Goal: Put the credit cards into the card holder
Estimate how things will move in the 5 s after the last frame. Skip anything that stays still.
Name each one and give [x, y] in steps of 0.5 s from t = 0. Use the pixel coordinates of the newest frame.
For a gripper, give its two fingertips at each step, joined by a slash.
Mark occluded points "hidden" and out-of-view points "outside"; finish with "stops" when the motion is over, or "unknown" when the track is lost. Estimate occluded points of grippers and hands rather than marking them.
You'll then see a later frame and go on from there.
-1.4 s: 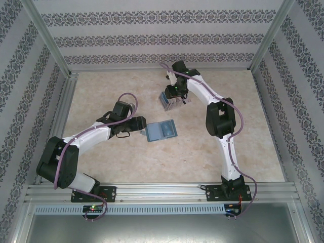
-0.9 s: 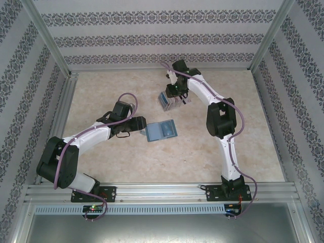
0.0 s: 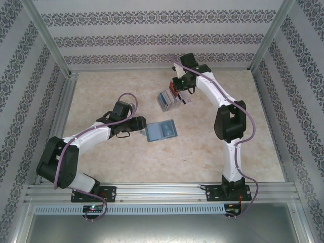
red credit card: [174, 89] [171, 102] [168, 115] [166, 126] [163, 129] [160, 129] [156, 130] stops
robot's left gripper: [134, 125]/[144, 124] [134, 128]/[144, 126] [136, 134]/[146, 132] [137, 135]/[145, 134] [138, 135]/[145, 133] [140, 135]/[144, 133] [144, 134]/[145, 134] stops
robot's right gripper: [175, 88]/[176, 88] [178, 87]/[179, 87] [175, 119]/[175, 119] [170, 126]/[170, 126] [167, 128]/[168, 129] [165, 128]/[165, 128] [160, 130]/[161, 130] [157, 131]/[158, 131] [172, 122]/[179, 124] [170, 128]/[176, 130] [166, 125]/[172, 127]

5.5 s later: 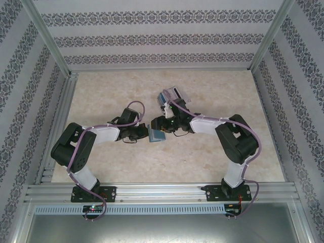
teal card holder wallet: [157, 133] [155, 134] [157, 132] [157, 132] [156, 132] [156, 131] [157, 127] [156, 126] [156, 126] [155, 128] [160, 128]
robot's left gripper: [148, 134]/[148, 134] [146, 138]/[148, 138] [150, 142]/[158, 139] [145, 113]/[153, 112] [157, 116]/[163, 115] [149, 127]/[154, 126] [149, 133]/[153, 132] [150, 115]/[156, 113] [151, 114]/[157, 112] [145, 128]/[151, 127] [158, 136]/[164, 134]
robot's right gripper: [151, 127]/[157, 128] [149, 129]/[155, 131] [162, 122]/[168, 124] [163, 135]/[167, 136] [165, 137]/[169, 138] [162, 140]/[166, 140] [161, 122]/[165, 123] [173, 128]/[178, 129] [163, 137]/[168, 138] [159, 127]/[164, 128] [164, 117]/[169, 119]

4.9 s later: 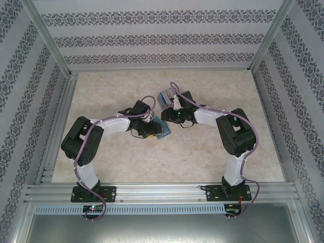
robot's left gripper: [155, 135]/[161, 133] [155, 126]/[161, 125] [147, 121]/[154, 119] [148, 121]/[154, 118] [147, 122]/[154, 119] [146, 123]/[153, 120] [146, 123]/[153, 121] [148, 123]/[153, 121] [154, 128]/[158, 127] [158, 130]/[163, 130] [159, 130]/[162, 130]
robot's right gripper: [162, 118]/[167, 119] [172, 122]/[178, 123] [176, 121]/[182, 121] [166, 121]/[172, 119] [164, 120]/[168, 119] [164, 120]/[168, 119] [168, 119]/[168, 119] [178, 129]/[178, 129] [178, 132]/[179, 132] [175, 128]/[175, 128] [168, 128]/[168, 128]

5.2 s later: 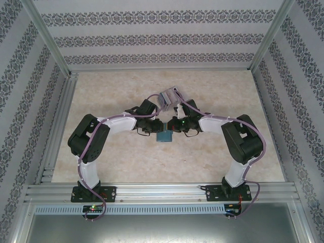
robot's left gripper: [159, 130]/[162, 130] [154, 131]/[157, 131] [154, 133]/[157, 133] [154, 133]/[157, 133] [154, 133]/[157, 133] [154, 133]/[157, 133] [154, 133]/[157, 133] [154, 133]/[157, 133] [147, 121]/[155, 121] [111, 106]/[130, 103] [81, 117]/[99, 109]
robot's right gripper: [167, 128]/[168, 128] [168, 128]/[168, 128] [167, 130]/[167, 130] [166, 130]/[166, 130] [165, 131]/[166, 131] [165, 131]/[166, 131] [165, 131]/[166, 131] [164, 132]/[165, 132] [165, 129]/[172, 128] [182, 112]/[194, 108] [218, 105]/[237, 109]

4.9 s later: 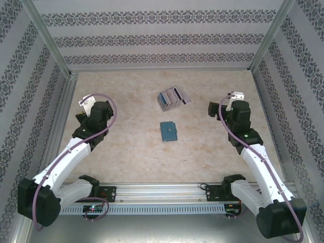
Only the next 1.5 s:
robot's left gripper: [84, 112]/[103, 104] [78, 124]/[95, 117] [94, 117]/[111, 116] [95, 114]/[113, 114]
robot's right gripper: [213, 103]/[233, 106] [219, 114]/[237, 117] [210, 111]/[228, 112] [209, 111]/[226, 111]

